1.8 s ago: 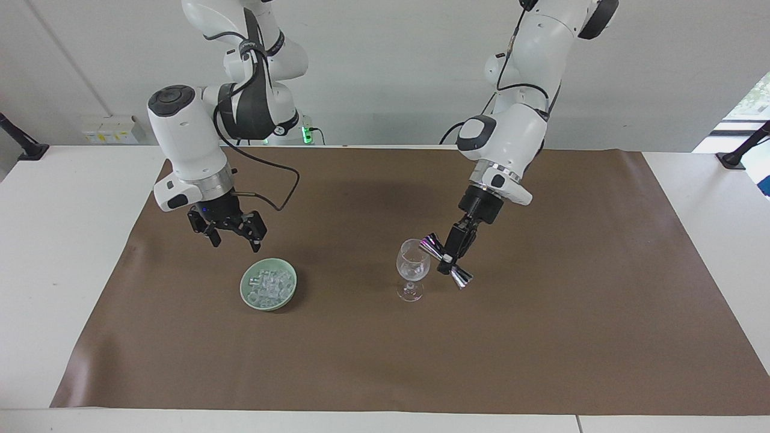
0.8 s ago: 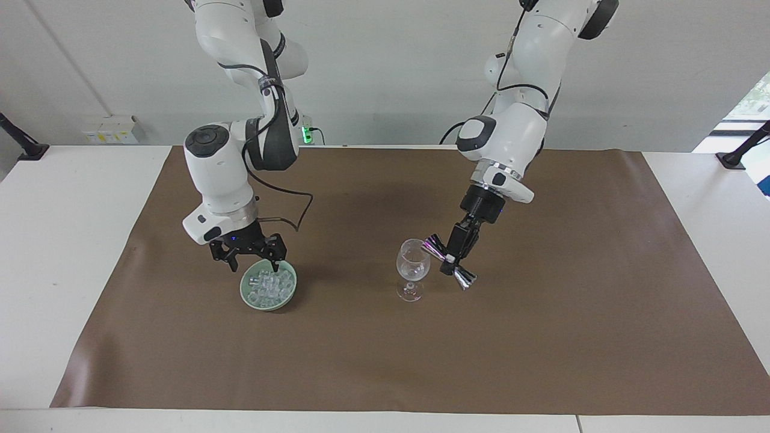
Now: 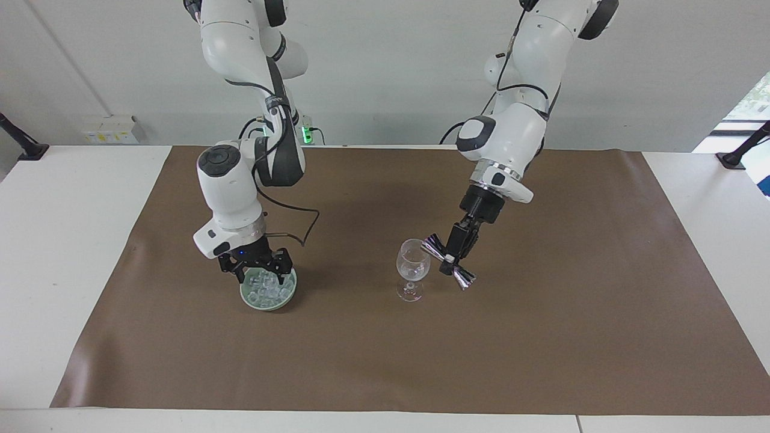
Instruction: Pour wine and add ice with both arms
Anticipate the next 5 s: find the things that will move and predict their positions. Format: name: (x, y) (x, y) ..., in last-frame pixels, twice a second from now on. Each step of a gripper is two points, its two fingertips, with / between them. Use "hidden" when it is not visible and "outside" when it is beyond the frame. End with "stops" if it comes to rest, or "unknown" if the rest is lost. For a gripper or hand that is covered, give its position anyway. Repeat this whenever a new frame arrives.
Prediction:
metal jigger: (449, 262) (449, 263) (463, 257) (464, 253) (472, 247) (483, 241) (493, 236) (522, 224) (535, 219) (545, 224) (564, 234)
robot's left gripper: (444, 274)/(446, 274) (451, 277)/(453, 276) (457, 269)/(458, 267) (456, 265)/(456, 261) (466, 262)/(464, 257) (480, 252)/(477, 246) (496, 245)/(493, 238) (515, 236)/(512, 229) (527, 229)/(524, 221) (540, 236)/(537, 228) (554, 247)/(550, 239)
robot's right gripper: (244, 280)/(280, 282) (246, 281)/(281, 284) (249, 282)/(284, 286) (253, 284)/(282, 287) (255, 284)/(281, 287) (258, 285)/(280, 287) (260, 285)/(278, 287) (263, 286)/(275, 287) (265, 286)/(273, 287) (262, 284)/(270, 284) (257, 280)/(266, 281)

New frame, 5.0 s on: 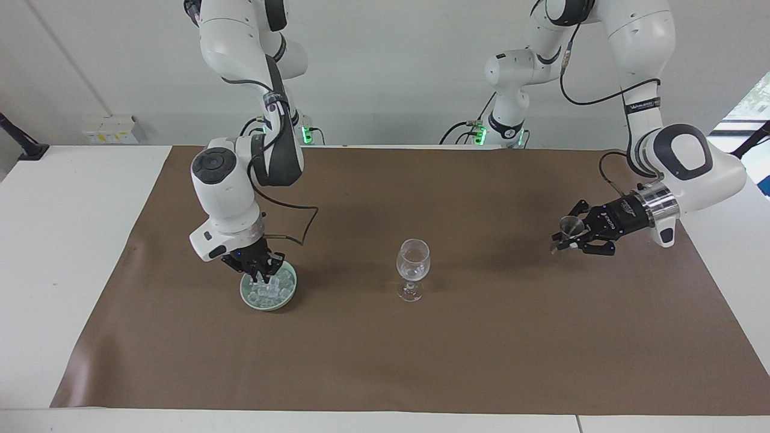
metal jigger: (565, 235) (583, 242) (587, 249) (585, 254) (582, 257) (579, 258) (578, 260) (580, 264) (582, 268) stops
clear ice cube: (261, 279) (271, 271) (299, 264) (331, 250) (355, 239) (374, 232) (395, 223) (402, 230) (408, 235) (412, 243) (415, 244)
robot's left gripper: (555, 247)/(551, 239) (578, 253)/(573, 245) (582, 263)/(577, 255) (578, 267)/(573, 260) (574, 269)/(568, 262) (572, 270)/(567, 264) (570, 272)/(565, 265) (576, 276)/(570, 270) (577, 281)/(571, 275) stops
robot's right gripper: (257, 280)/(266, 281) (266, 271)/(275, 273) (300, 263)/(310, 265) (322, 253)/(332, 254) (357, 237)/(367, 238) (367, 234)/(377, 236) (393, 226)/(404, 226) (399, 238)/(409, 236) (407, 241)/(417, 239) (408, 249)/(417, 247) (411, 249)/(421, 248)

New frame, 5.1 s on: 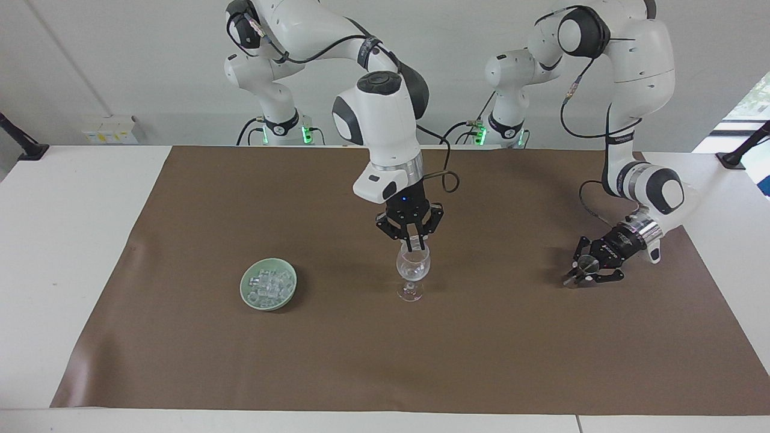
clear ice cube: (415, 244) (417, 251) (417, 251) (417, 251) (417, 251) (417, 251) (416, 251) (415, 251) (415, 254) (414, 263) (413, 269)
robot's left gripper: (577, 283)/(571, 277) (583, 288)/(566, 271) (596, 290)/(570, 263) (604, 290)/(580, 262) (620, 285)/(598, 257) (628, 273)/(614, 244) (652, 259)/(642, 232) (674, 243)/(668, 221) (687, 220)/(685, 203) (693, 209)/(693, 193) (695, 184)/(704, 173)

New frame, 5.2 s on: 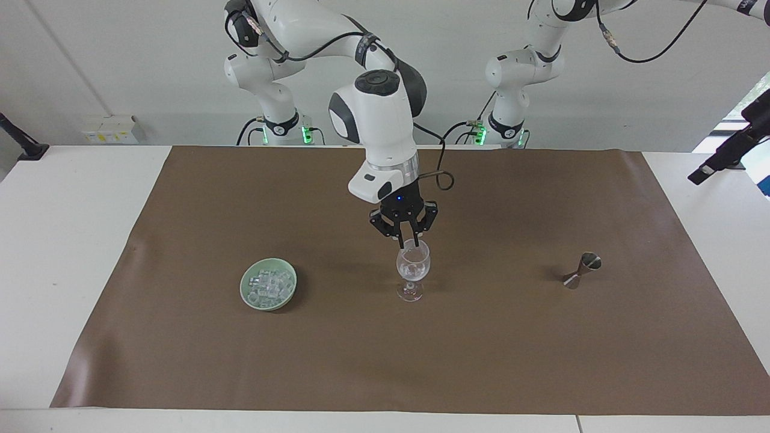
robot's left gripper: (693, 175)/(706, 165) (689, 166)/(709, 160) (669, 145)/(704, 141) (629, 145)/(672, 143) (602, 151)/(646, 152) (584, 170)/(627, 174) (587, 170)/(631, 172) (592, 164)/(637, 166) stops
robot's right gripper: (401, 241)/(414, 239) (348, 245)/(362, 245) (261, 232)/(288, 235) (215, 193)/(255, 197) (198, 174)/(237, 180) (199, 161)/(238, 165) (187, 161)/(226, 163) (178, 151)/(219, 154) (170, 137)/(212, 140) stops

